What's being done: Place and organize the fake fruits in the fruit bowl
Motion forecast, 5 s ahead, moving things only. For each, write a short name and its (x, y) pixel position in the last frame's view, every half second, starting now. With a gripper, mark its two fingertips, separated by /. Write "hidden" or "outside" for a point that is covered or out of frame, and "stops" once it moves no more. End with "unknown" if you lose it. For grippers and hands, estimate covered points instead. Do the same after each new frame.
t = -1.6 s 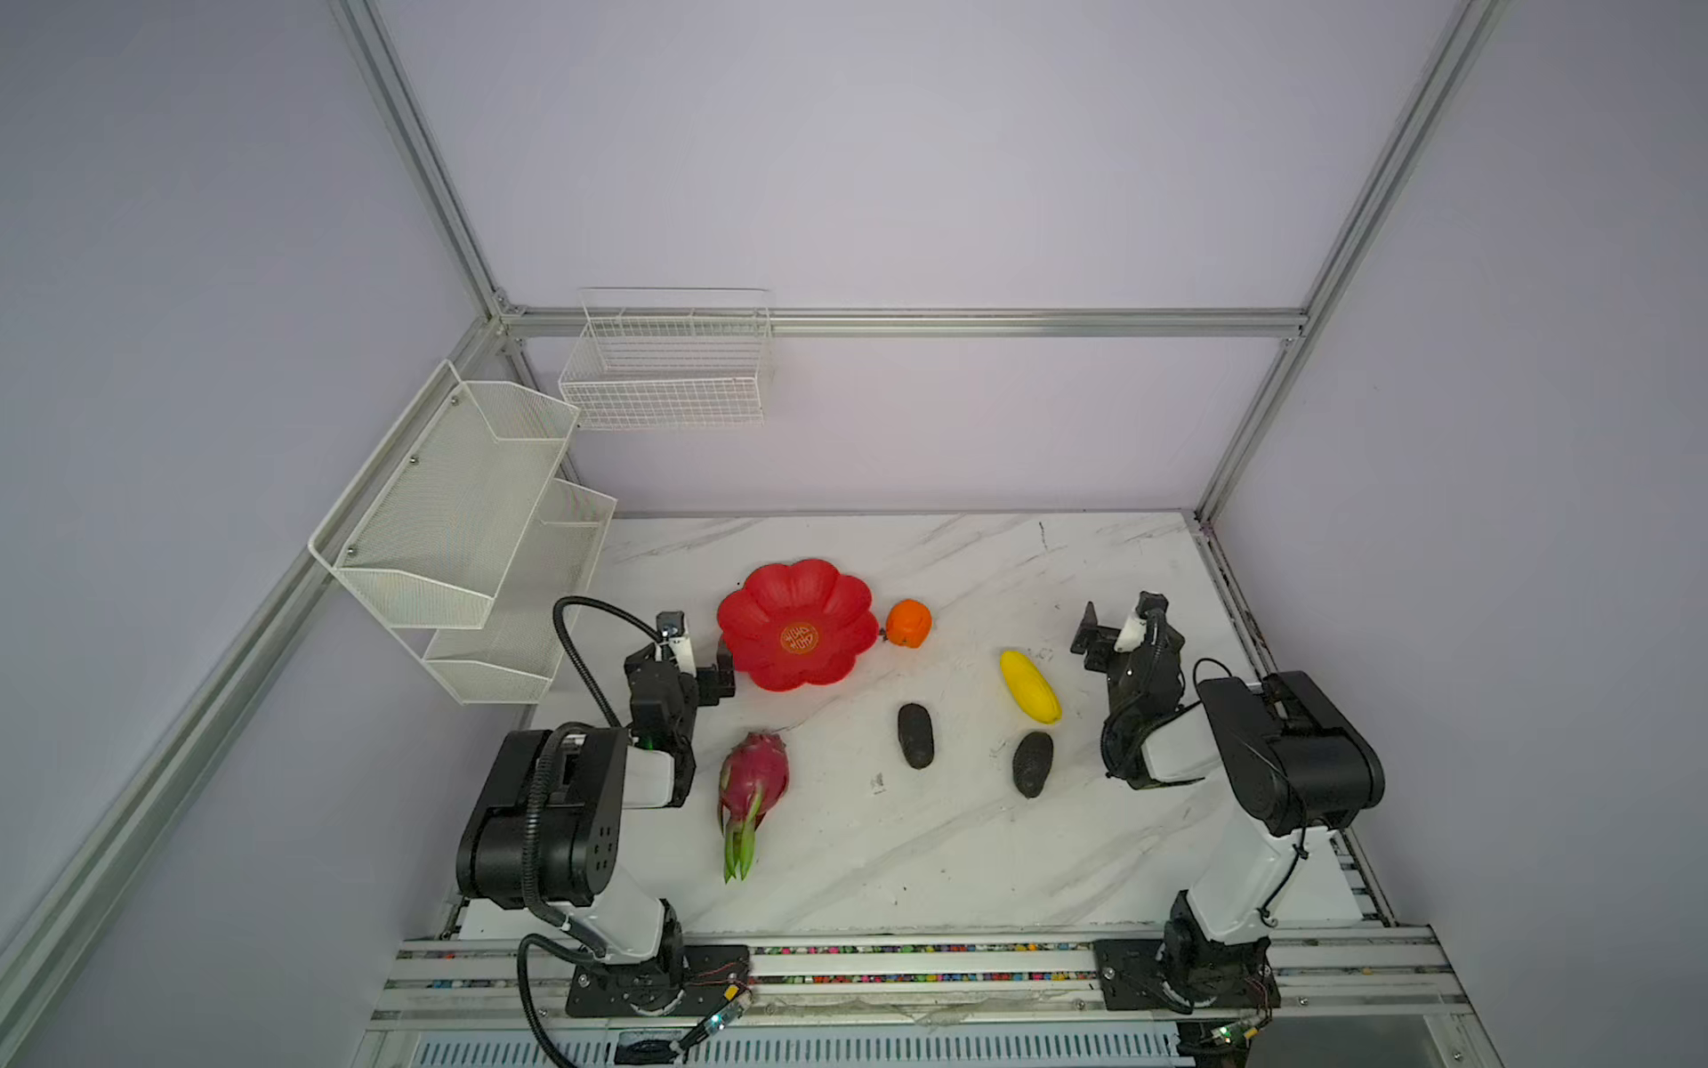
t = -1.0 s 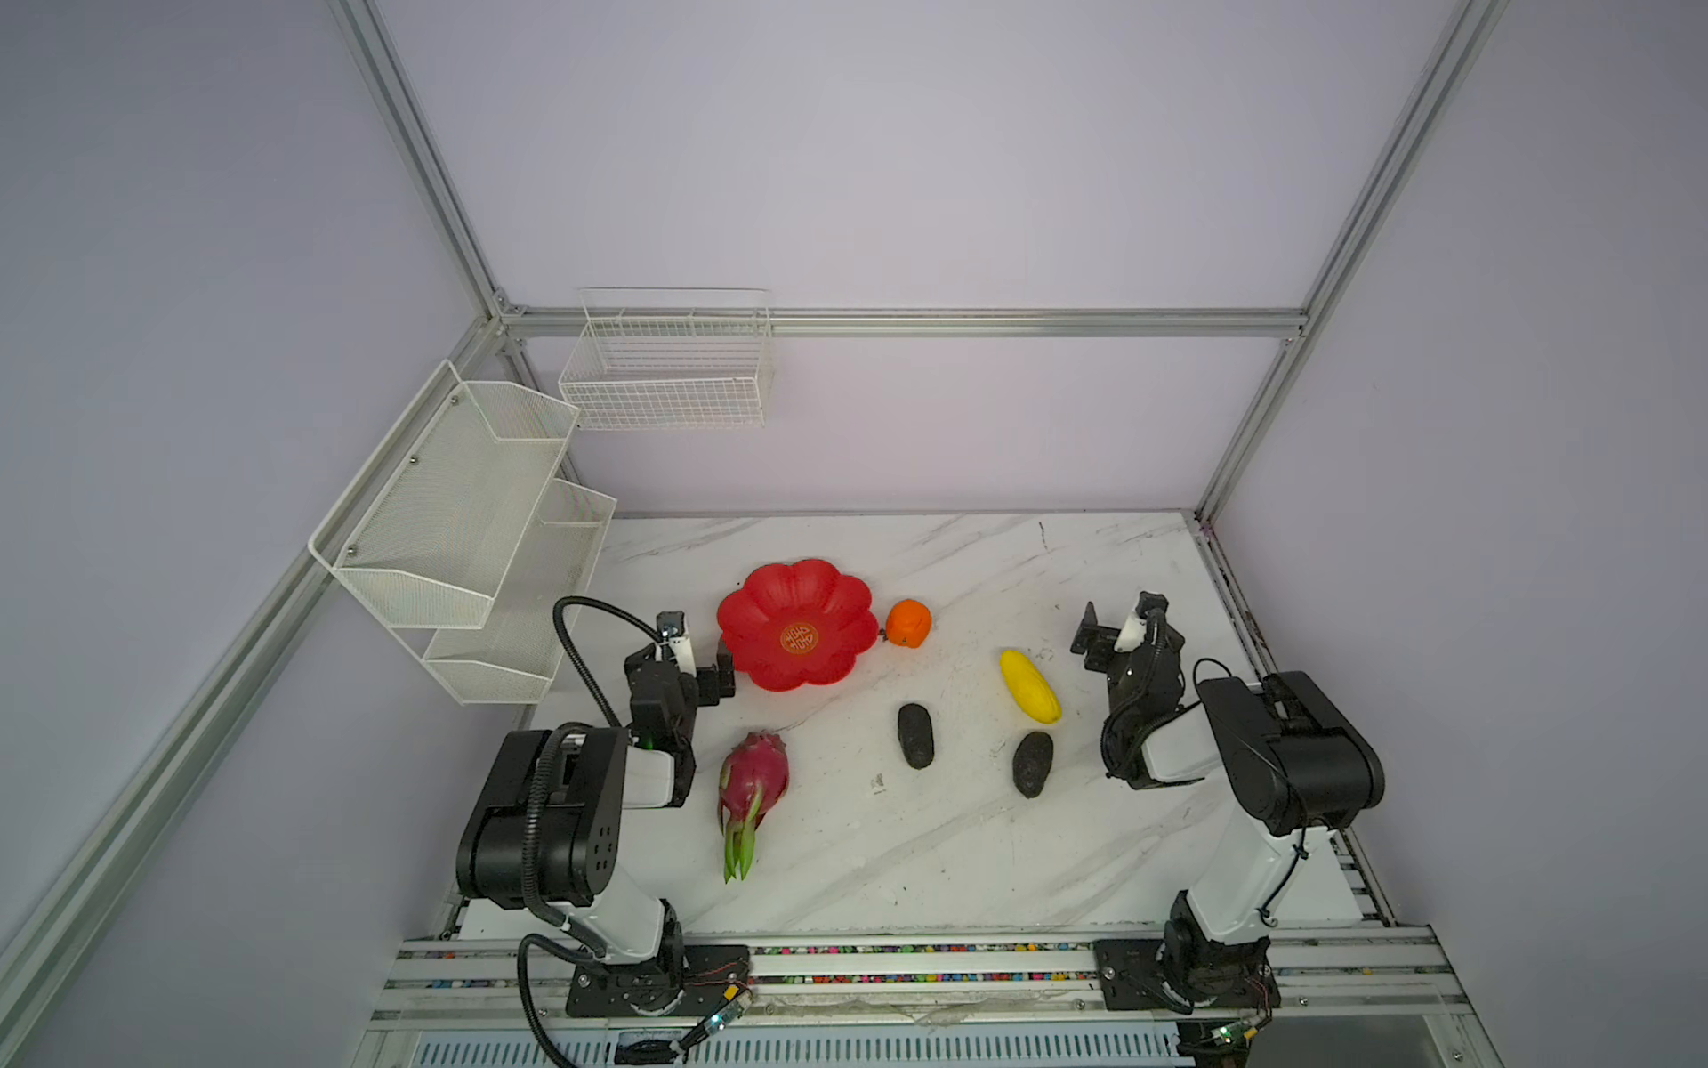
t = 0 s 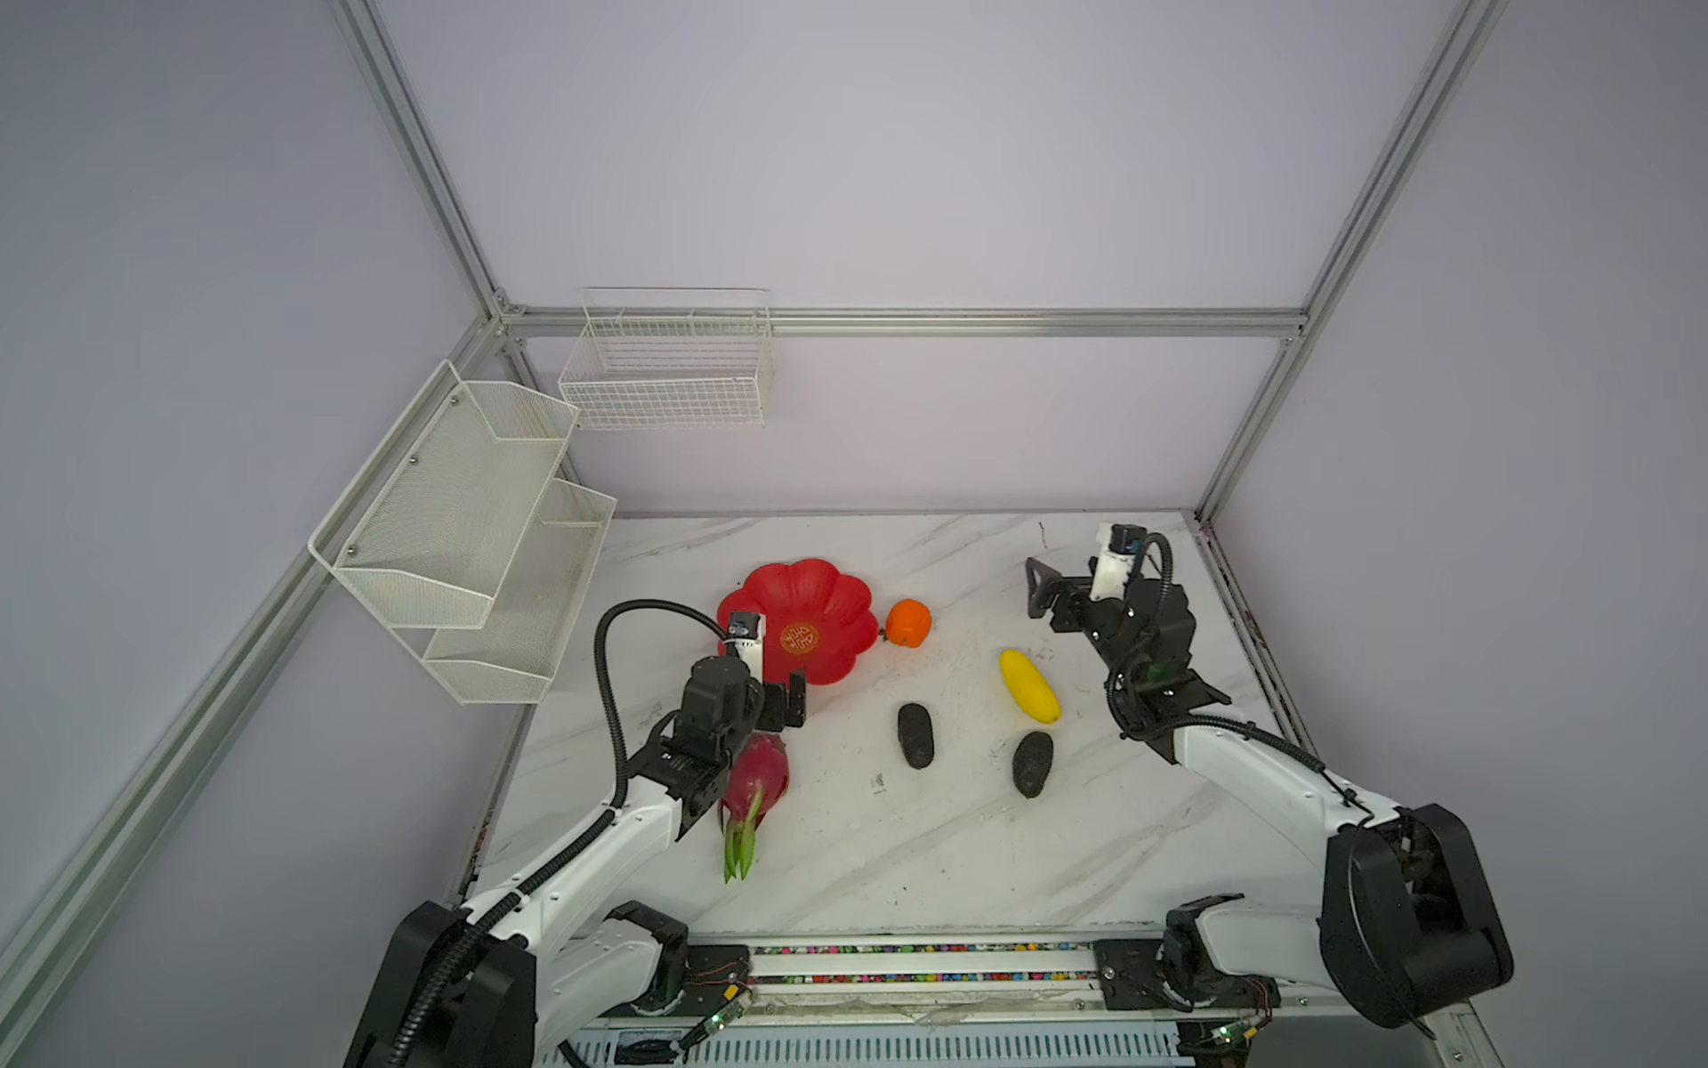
pink dragon fruit: (750, 790) (755, 799) (760, 807) (786, 753) (791, 647) (785, 638) stops
robot's left gripper: (735, 662)/(802, 671) (719, 754)/(791, 757) (724, 769)/(791, 775) (758, 718)/(812, 720) (764, 599)/(811, 600) (764, 607)/(811, 608) (762, 597)/(822, 599) (859, 603)/(924, 618) (890, 706)/(947, 717) (895, 727)/(937, 732) (888, 704)/(920, 707)
robot's right gripper: (1028, 562)/(1089, 562) (876, 706)/(918, 664) (880, 739)/(917, 695) (888, 722)/(929, 685) (897, 711)/(941, 679) (898, 708)/(942, 676) (905, 695)/(951, 666) (965, 662)/(1015, 652) (974, 660)/(1025, 653) (972, 668)/(1022, 661) (957, 680)/(1002, 667)

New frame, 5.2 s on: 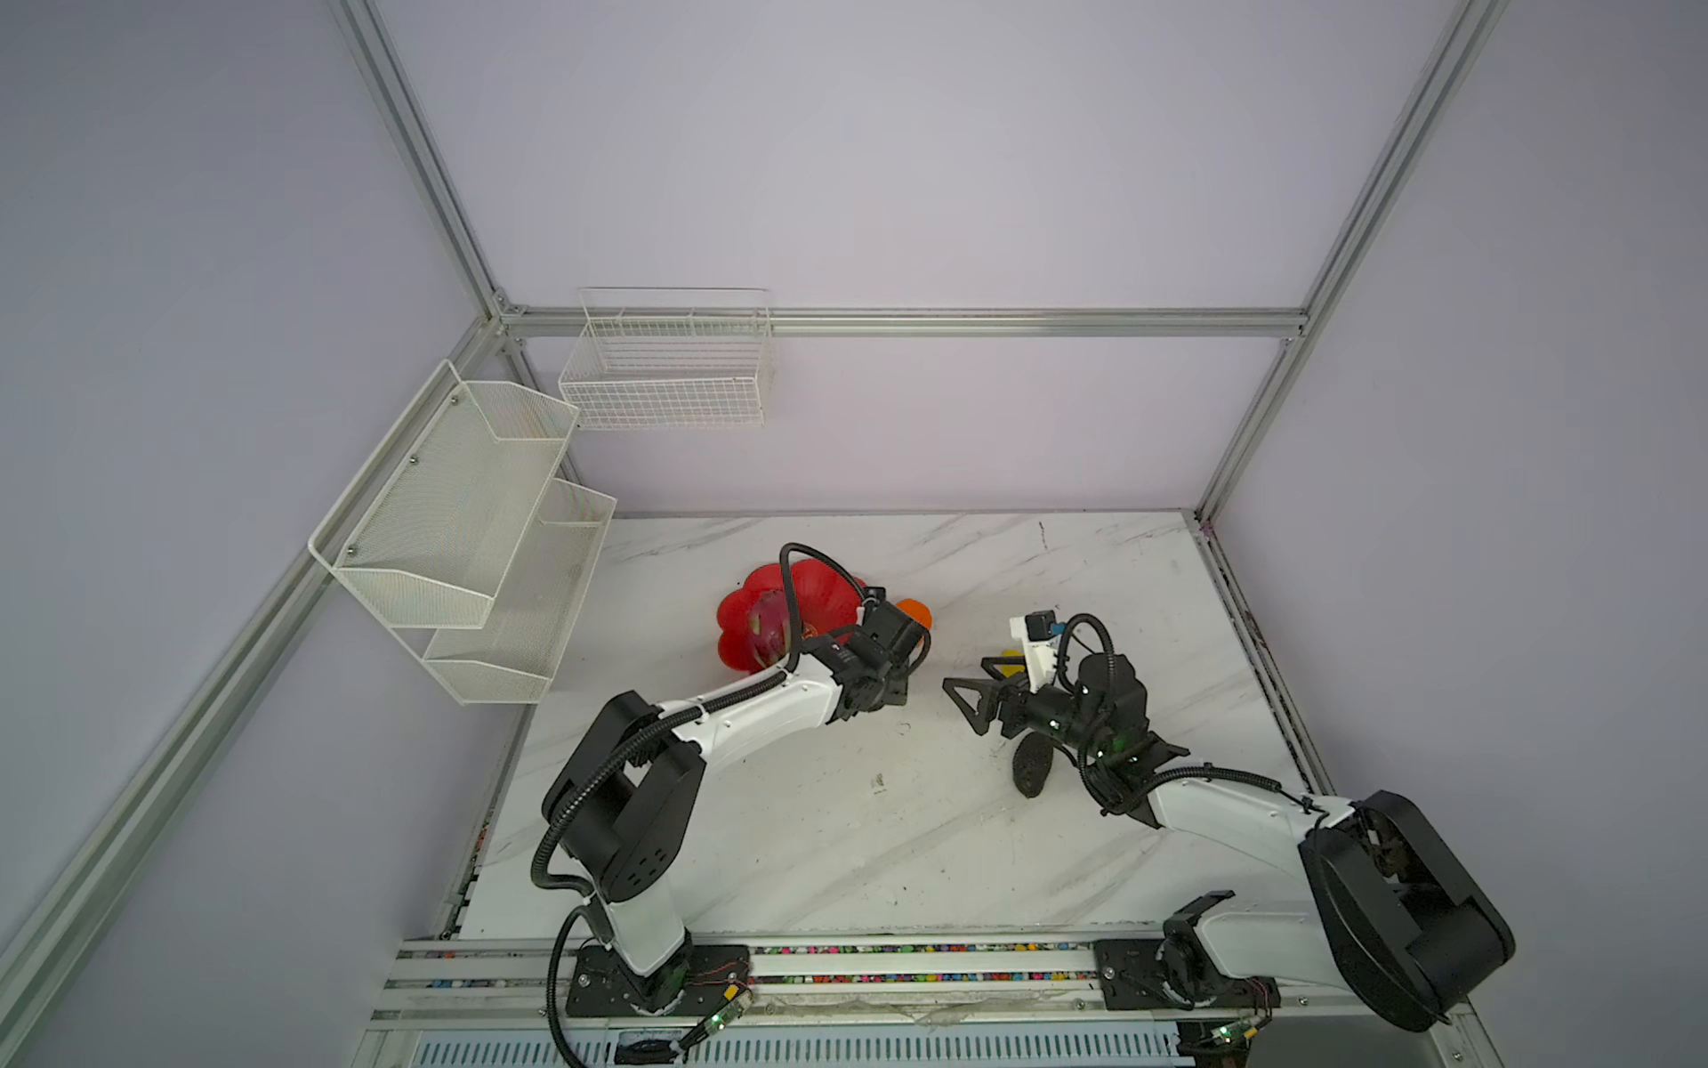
robot's left gripper: (860, 671)/(891, 674) (814, 628)/(843, 630) (806, 628)/(849, 632) (918, 637)/(970, 650) (988, 726)/(1040, 742) (1003, 745)/(1051, 760) (1016, 755)/(1061, 768) (974, 723)/(1005, 731) (841, 617)/(871, 618) (804, 593)/(831, 588) (809, 584)/(838, 577)
robot's right gripper: (946, 683)/(984, 664) (919, 717)/(947, 689) (918, 714)/(948, 685) (957, 685)/(994, 663) (1011, 735)/(1046, 727) (1018, 744)/(1056, 742) (1018, 747)/(1057, 746) (1010, 745)/(1048, 744) (957, 666)/(995, 662) (926, 670)/(964, 661) (927, 666)/(965, 653)

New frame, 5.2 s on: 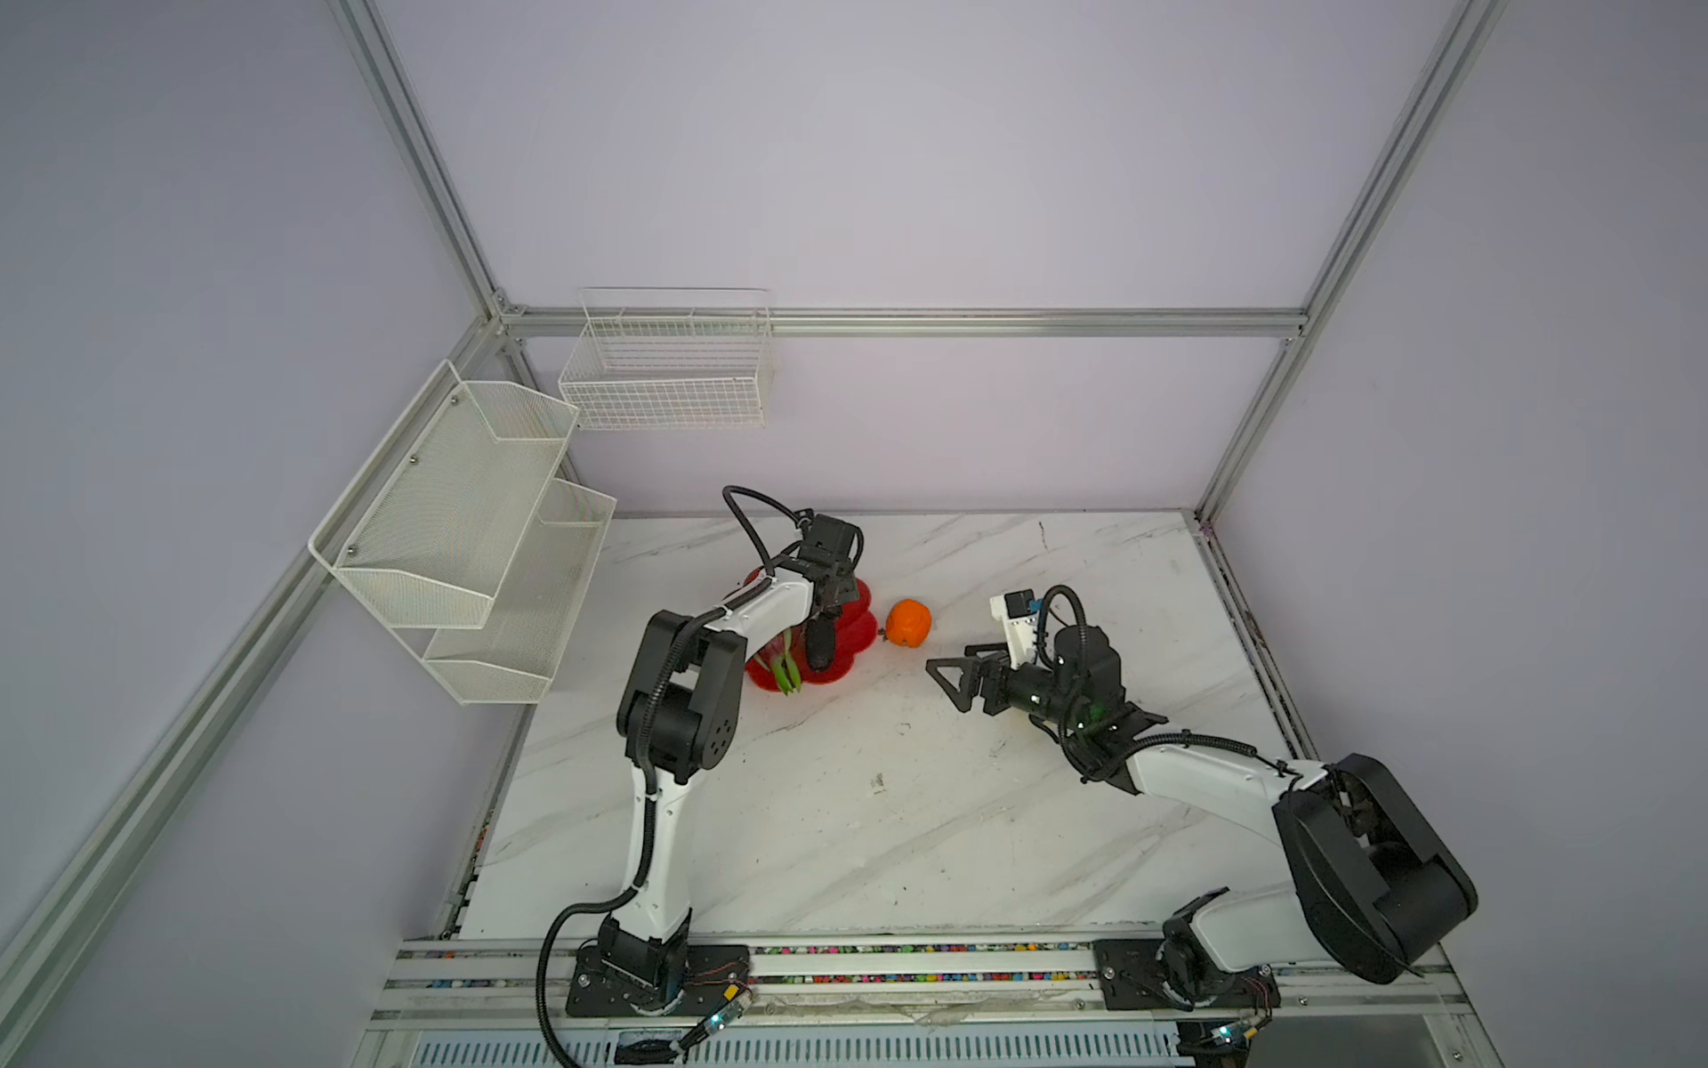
yellow mango: (1028, 684) (1028, 684) (1028, 684) (1027, 685) (1025, 681) (861, 616) (836, 619) (842, 611) stops
robot's left gripper: (803, 588)/(842, 579) (806, 550)/(855, 543) (870, 655)/(930, 680) (854, 688)/(910, 733) (815, 672)/(878, 711) (731, 643)/(802, 648) (714, 638)/(784, 637) (717, 639)/(786, 639) (728, 639)/(794, 640) (750, 644)/(812, 648) (751, 644)/(812, 648)
robot's right gripper: (928, 666)/(965, 652) (960, 646)/(1012, 641) (1005, 656)/(1059, 660) (1007, 674)/(1042, 674) (1007, 670)/(1028, 669) (834, 601)/(853, 596) (816, 609)/(834, 607) (822, 595)/(841, 595) (831, 571)/(871, 569) (892, 596)/(940, 594) (889, 609)/(933, 607)

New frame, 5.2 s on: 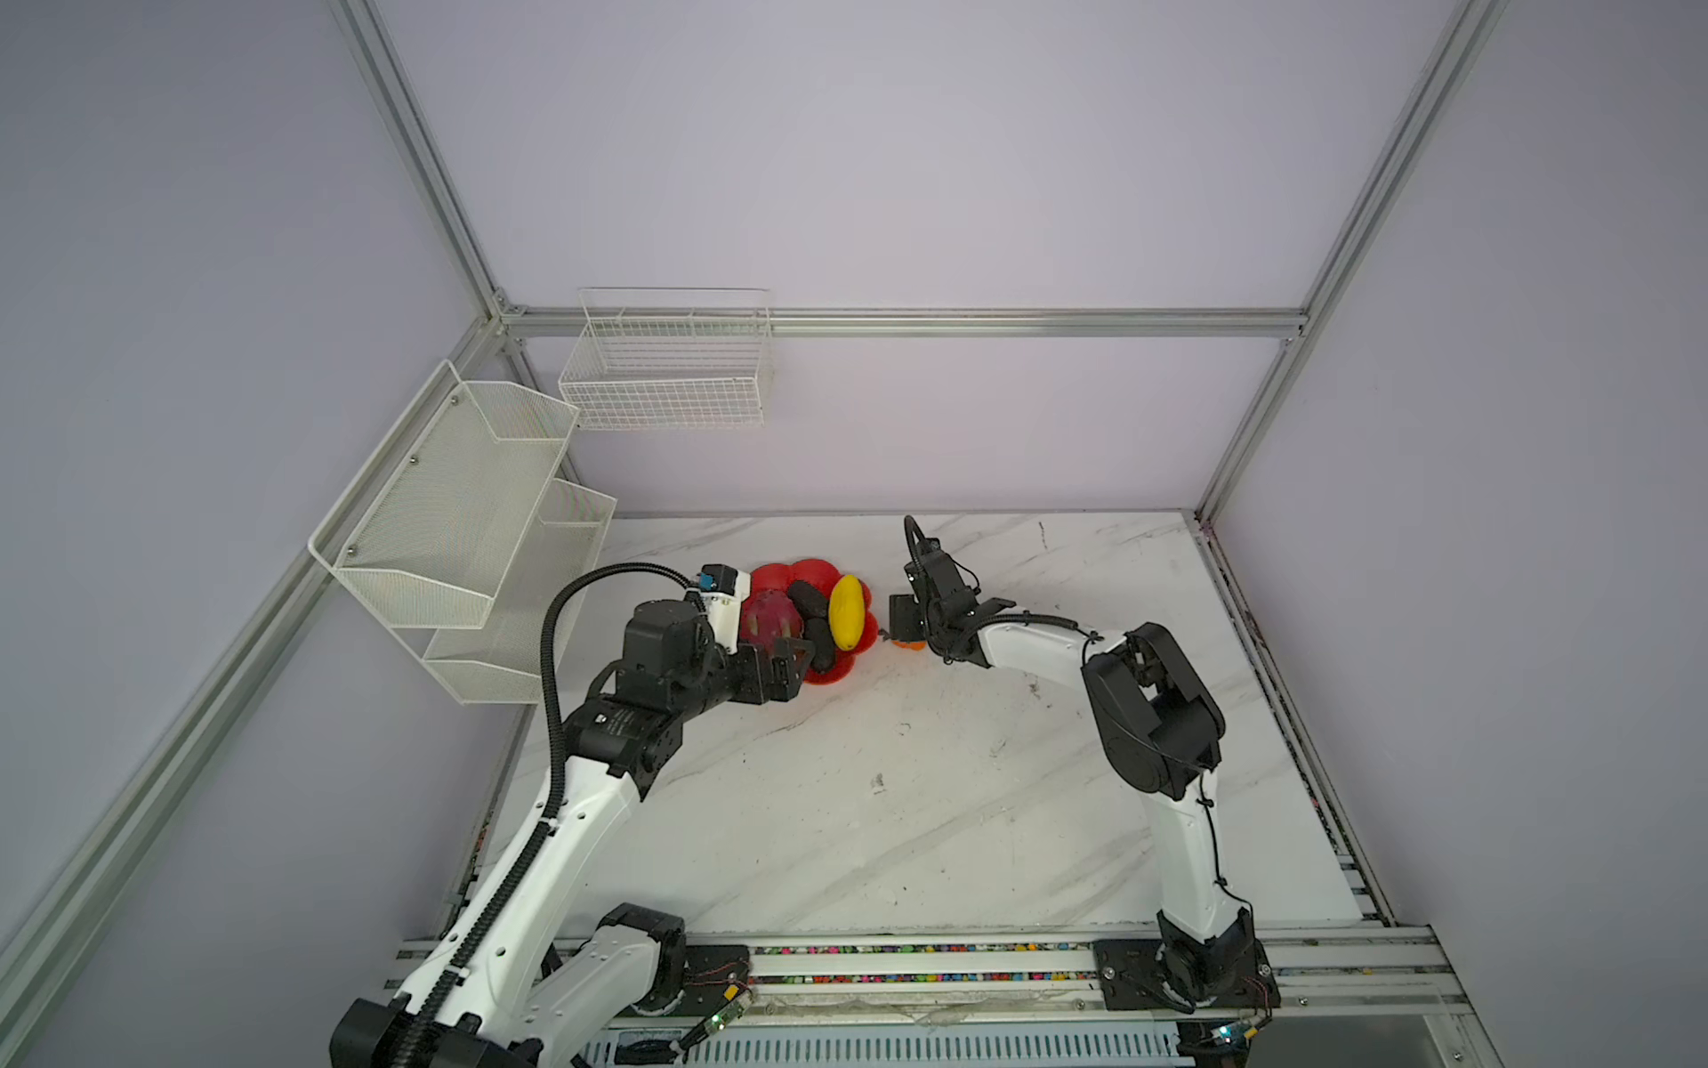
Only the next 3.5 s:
orange: (907, 627) (892, 633) (830, 637) (814, 662) stops
robot's left gripper: (751, 643)/(812, 648) (748, 642)/(810, 646) (736, 639)/(801, 642) (731, 637)/(796, 640) (690, 643)/(762, 636) (626, 712)/(699, 692) (639, 680)/(711, 669) (648, 676)/(716, 670)
robot's right gripper: (891, 611)/(930, 609) (889, 621)/(921, 615) (799, 633)/(827, 627) (790, 647)/(821, 642) (795, 623)/(844, 616) (1032, 604)/(1099, 600) (1081, 626)/(1148, 632) (1075, 616)/(1139, 617)

